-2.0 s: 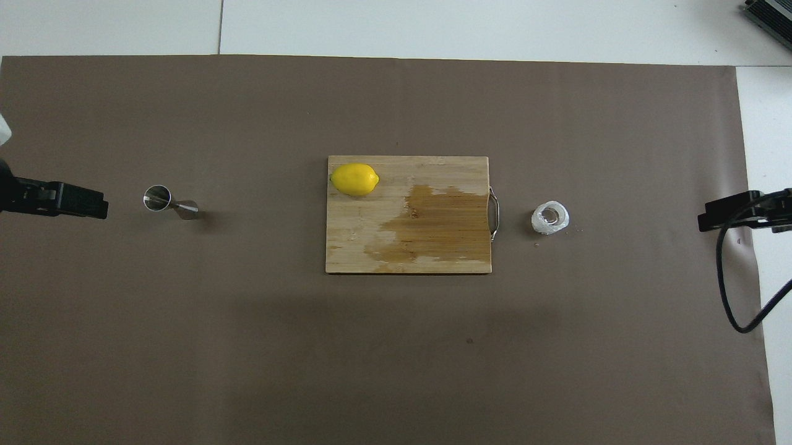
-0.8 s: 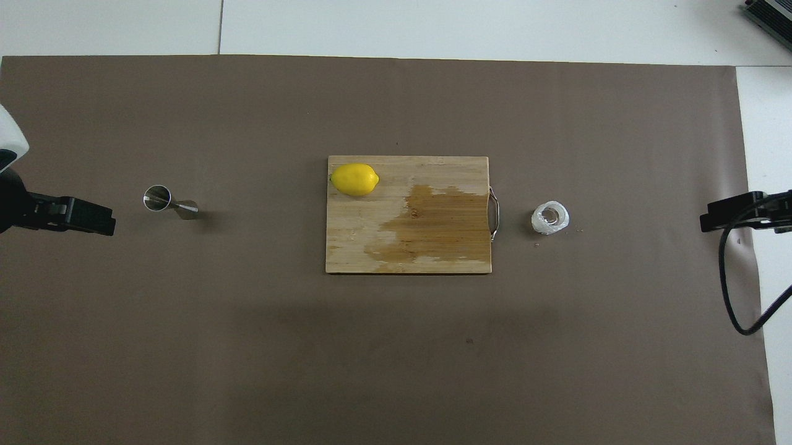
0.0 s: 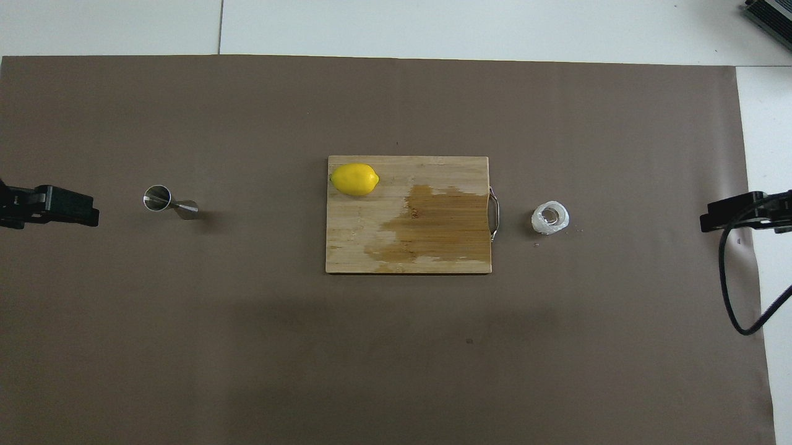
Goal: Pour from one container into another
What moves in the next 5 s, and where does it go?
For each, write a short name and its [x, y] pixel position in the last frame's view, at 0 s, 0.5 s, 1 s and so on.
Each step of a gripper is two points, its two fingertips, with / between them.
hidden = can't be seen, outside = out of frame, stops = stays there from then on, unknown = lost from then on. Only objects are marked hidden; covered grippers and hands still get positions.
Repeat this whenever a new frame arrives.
steel jigger: [170, 203] [170, 203] [170, 203] [170, 203] [170, 203] [170, 203] [170, 203] [172, 199] [174, 196] [176, 193] [246, 180]
robot's left gripper: [108, 187]/[47, 202] [122, 173]/[93, 216] [134, 171]/[141, 223] [137, 179]/[158, 220] [143, 182]/[166, 218] [147, 183]/[170, 219] [154, 184]/[173, 217] [156, 185]/[174, 215] [162, 189]/[174, 209] [167, 177]/[179, 198] [215, 150]/[226, 171]
robot's right gripper: [775, 224]/[707, 223] [775, 224]/[707, 223] [775, 224]/[707, 223] [775, 224]/[707, 223] [775, 224]/[707, 223] [775, 224]/[707, 223] [775, 224]/[707, 223] [775, 224]/[707, 223] [775, 224]/[707, 223] [786, 226]/[716, 225] outside/[725, 227]

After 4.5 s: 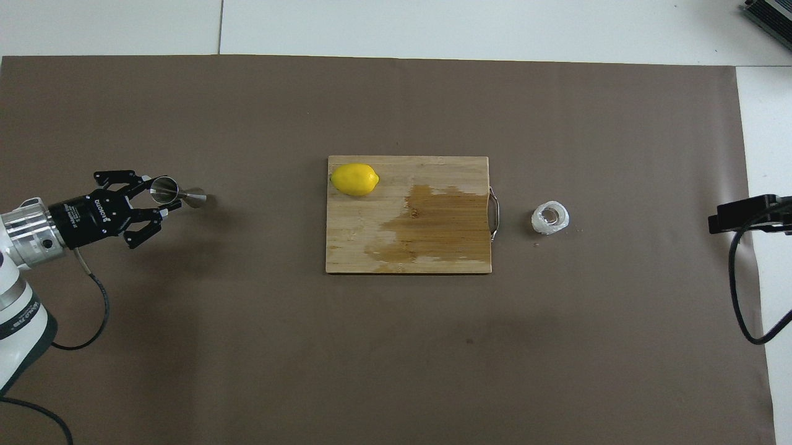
steel jigger: [176, 193] [248, 180] [319, 168] [381, 180] [431, 195] [454, 204] [457, 210] [460, 215] stops
robot's left gripper: [168, 176]/[179, 197] [217, 150]/[227, 171] [316, 146]/[330, 165] [406, 178]/[426, 194] [438, 185]/[458, 199] [449, 197]/[468, 211] [447, 196]/[468, 212] [436, 191]/[473, 219] [431, 156]/[471, 189] [402, 101]/[427, 151] [353, 100]/[351, 154]
robot's right gripper: [786, 226]/[716, 225] outside/[725, 227] outside/[725, 227] outside/[725, 227] outside/[725, 227] outside/[725, 227] outside/[725, 227] outside/[725, 227] outside/[731, 230] outside/[741, 239] [778, 201]/[739, 244]

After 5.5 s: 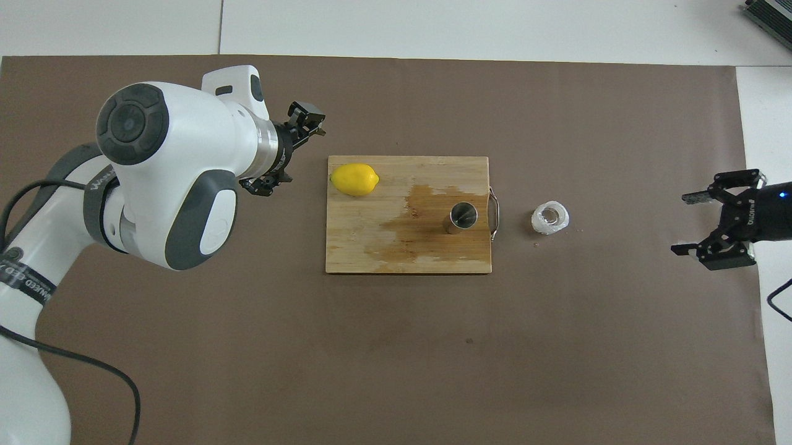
small clear glass: [549, 218] [549, 218] [549, 218] [549, 218] [549, 218] [549, 218] [549, 218] [546, 212] [541, 198] [504, 205] [491, 210]
robot's left gripper: [320, 127]/[292, 171] [268, 140]/[226, 172] [215, 167]/[161, 185] [151, 176]/[91, 184] [108, 190]/[42, 196] [89, 194]/[18, 197] [89, 199]/[18, 200] [92, 203]/[21, 203] [105, 207]/[34, 206] stops
robot's right gripper: [691, 201]/[680, 247] [624, 190]/[622, 235] [573, 190]/[571, 231] [558, 190]/[557, 232] [548, 194]/[547, 235] [545, 200]/[544, 240] [535, 208]/[535, 229] [531, 197]/[530, 219] [526, 193]/[521, 216] [505, 202]/[498, 225] [498, 205]/[490, 229]

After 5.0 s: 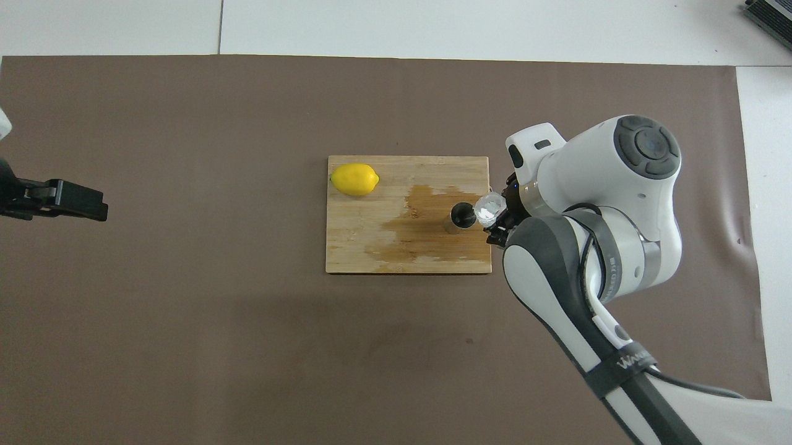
robot's right gripper: [498, 205]/[490, 229] [497, 207]/[489, 232] [499, 213]/[491, 237] [502, 210]/[493, 235] [501, 211]/[492, 236] [500, 213]/[491, 238] [498, 214]/[489, 239] [497, 215]/[488, 240] [497, 213]/[487, 238] [498, 199]/[490, 224] [519, 188]/[516, 214]

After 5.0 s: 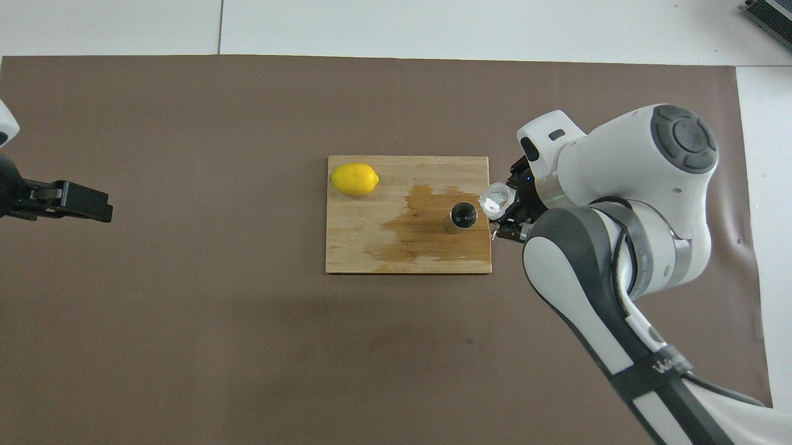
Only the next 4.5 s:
small clear glass: [497, 200] [520, 197] [552, 225] stops
robot's right gripper: [523, 187]/[520, 213] [550, 197]/[550, 222] [539, 213]/[539, 237] [540, 215]/[540, 240] [544, 207]/[543, 240] [563, 199]/[561, 244] [620, 220]/[606, 266] [647, 243]/[611, 271] [705, 257]/[647, 260] [763, 232]/[696, 228]

